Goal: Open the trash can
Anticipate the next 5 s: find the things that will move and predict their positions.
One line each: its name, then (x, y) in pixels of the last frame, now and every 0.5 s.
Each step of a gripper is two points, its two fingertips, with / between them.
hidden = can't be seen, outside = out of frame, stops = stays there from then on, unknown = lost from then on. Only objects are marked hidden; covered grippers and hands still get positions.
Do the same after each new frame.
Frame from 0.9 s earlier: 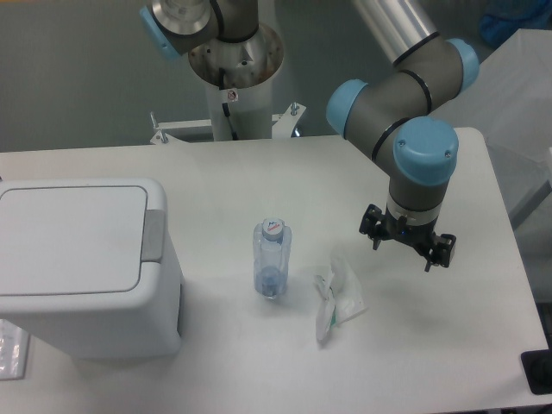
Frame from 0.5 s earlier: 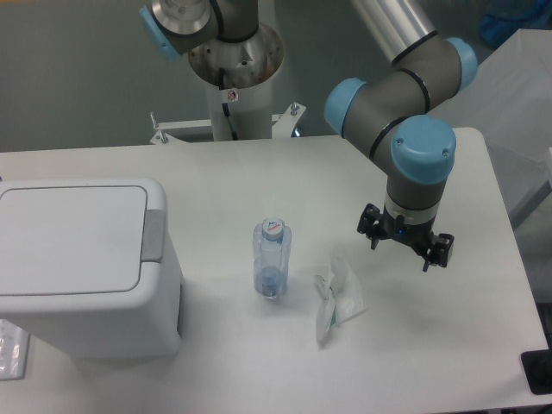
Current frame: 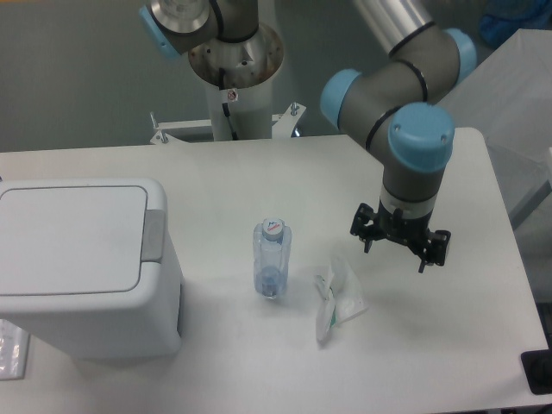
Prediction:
gripper: (420, 266)/(371, 247) (419, 260)/(358, 256) (311, 273)/(248, 254) (279, 249)/(215, 229) (246, 257)/(184, 238) (224, 259)/(164, 238) (224, 261)/(164, 240) (224, 261)/(164, 240) (232, 261)/(169, 239) (322, 270)/(259, 257) (403, 289)/(343, 280)

